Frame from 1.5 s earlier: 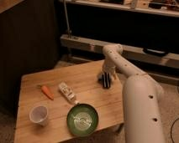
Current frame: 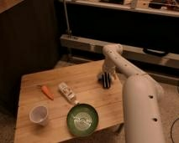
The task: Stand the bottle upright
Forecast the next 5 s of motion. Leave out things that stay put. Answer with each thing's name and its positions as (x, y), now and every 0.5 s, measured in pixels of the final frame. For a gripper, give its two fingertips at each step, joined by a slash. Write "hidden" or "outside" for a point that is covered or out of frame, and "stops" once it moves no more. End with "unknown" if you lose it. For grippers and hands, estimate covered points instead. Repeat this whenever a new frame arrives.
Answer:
robot's right gripper: (112, 79)/(96, 78) (112, 79)/(96, 78) (112, 79)/(96, 78) (108, 77)/(92, 77) (95, 78)/(79, 84) (91, 81)/(75, 88) (89, 82)/(73, 90) (82, 92)/(66, 103) (81, 98)/(65, 109) (85, 98)/(69, 108) (85, 97)/(69, 107)

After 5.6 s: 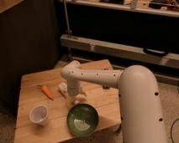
white patterned bottle: (68, 93) (68, 93) (68, 93) (68, 93) (68, 93) (69, 93) (69, 92) (70, 91) (71, 91) (74, 93) (77, 94)
robot's right gripper: (83, 97)/(68, 107) (82, 98)/(68, 108) (84, 100)/(69, 110) (84, 100)/(69, 110) (82, 98)/(67, 109) (79, 101)/(70, 108) (78, 100)/(72, 105) (78, 95)/(72, 100) (79, 93)/(73, 98) (81, 91)/(75, 97) (84, 90)/(78, 96)

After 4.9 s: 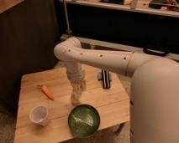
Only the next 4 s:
robot's right gripper: (83, 90)/(77, 96) (84, 91)/(78, 96) (85, 89)/(79, 94) (85, 88)/(79, 93) (84, 87)/(78, 92) (87, 84)/(74, 95) (87, 82)/(72, 94) (89, 80)/(73, 92) (82, 77)/(66, 88)

